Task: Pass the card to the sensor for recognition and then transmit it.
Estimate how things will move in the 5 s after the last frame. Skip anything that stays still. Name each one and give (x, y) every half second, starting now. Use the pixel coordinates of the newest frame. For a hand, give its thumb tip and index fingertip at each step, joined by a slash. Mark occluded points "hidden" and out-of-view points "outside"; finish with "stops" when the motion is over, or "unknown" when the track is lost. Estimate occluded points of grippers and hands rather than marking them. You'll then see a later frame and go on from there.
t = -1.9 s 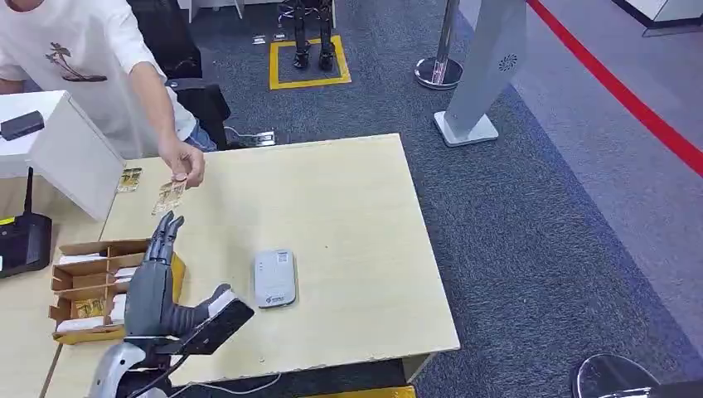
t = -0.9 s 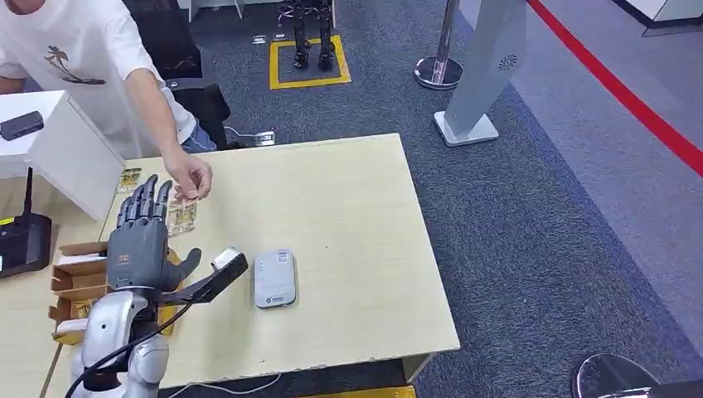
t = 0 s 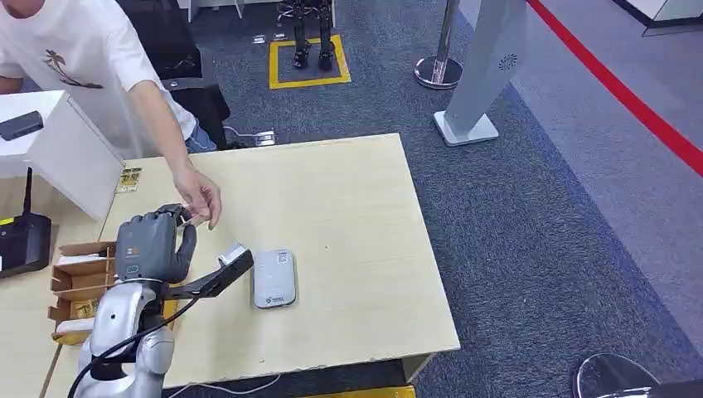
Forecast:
gold card: (187, 224) (196, 228) (244, 252) (265, 279) (268, 280) (256, 267) (175, 207) (138, 192) (124, 182) (120, 176) hidden
left robot hand: (190, 227)/(187, 214) (196, 231)/(193, 220) (244, 255)/(244, 244) (266, 283)/(266, 272) (269, 284)/(269, 274) (255, 272)/(254, 261) (174, 211)/(170, 200) (139, 197)/(135, 185) (125, 190)/(118, 177) (131, 184)/(115, 161) (171, 179)/(125, 123)
human hand on the right: (203, 214)/(211, 227) (118, 132)/(112, 141) (4, 80)/(0, 73) (0, 90)/(0, 81) (0, 93)/(0, 85) (0, 96)/(0, 87) (11, 89)/(10, 80) (73, 90)/(66, 82) (136, 175)/(135, 186) (136, 168)/(137, 180) (163, 168)/(172, 178)

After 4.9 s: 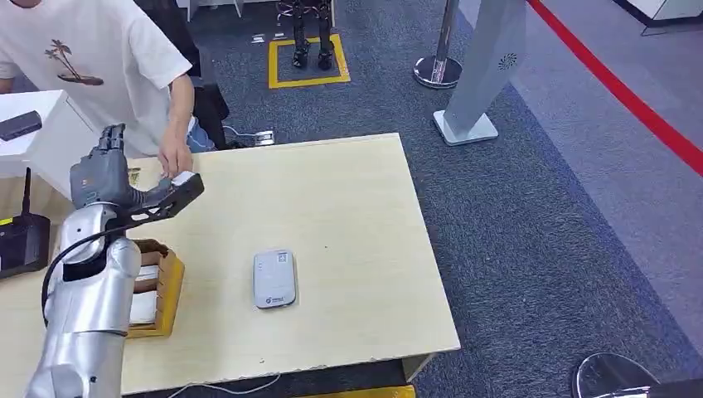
left robot hand: (168, 183)/(122, 125) (185, 163)/(135, 112) (194, 215)/(165, 147) (175, 279)/(163, 205) (147, 325)/(143, 250) (136, 344)/(141, 267) (138, 361)/(144, 283) (137, 368)/(142, 290) (133, 361)/(134, 288) (151, 355)/(149, 281) (153, 357)/(149, 284)
human hand on the right: (164, 168)/(172, 178) (163, 168)/(169, 176) (145, 166)/(150, 174) (124, 168)/(131, 179) (121, 173)/(121, 189) stops

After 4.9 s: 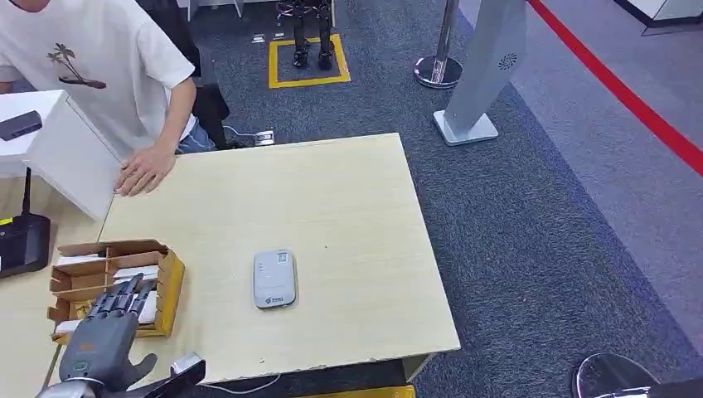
gold card: (88, 309) (88, 309) hidden hidden hidden hidden (130, 312) (130, 307) (119, 288) (83, 243) (34, 201)
left robot hand: (154, 356)/(152, 284) (149, 360)/(139, 287) (138, 358)/(120, 287) (136, 346)/(107, 277) (133, 341)/(109, 272) (134, 340)/(115, 279) (137, 320)/(128, 296) (141, 307)/(134, 298) (126, 290)/(120, 280) (86, 249)/(79, 234) (34, 211)/(30, 194)
human hand on the right: (120, 171)/(115, 189) (120, 171)/(116, 189) (120, 171)/(116, 189) (120, 171)/(116, 189) (120, 171)/(116, 189) (120, 170)/(116, 189) (120, 170)/(116, 189) (120, 170)/(116, 189) (121, 169)/(118, 187) (111, 163)/(111, 180) (47, 161)/(51, 179)

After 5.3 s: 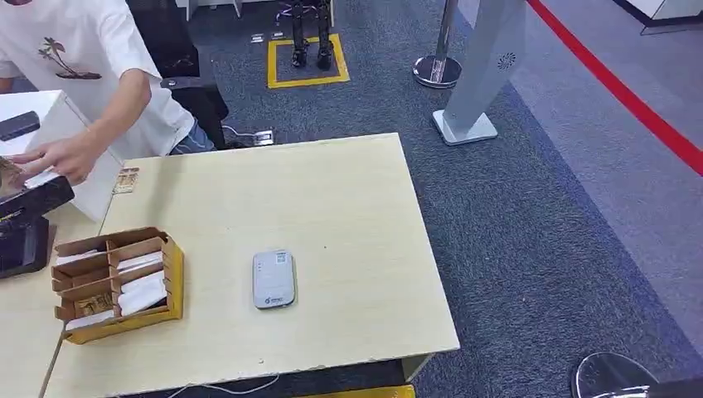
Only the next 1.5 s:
gold card: (5, 176) (24, 184) (52, 173) (154, 178)
left robot hand: (3, 189)/(0, 170) (23, 180)/(18, 162) (57, 179)/(42, 150) (90, 168)/(34, 115)
human hand on the right: (9, 159)/(15, 178) (45, 170)/(44, 183) (75, 163)/(72, 175) (157, 163)/(163, 171)

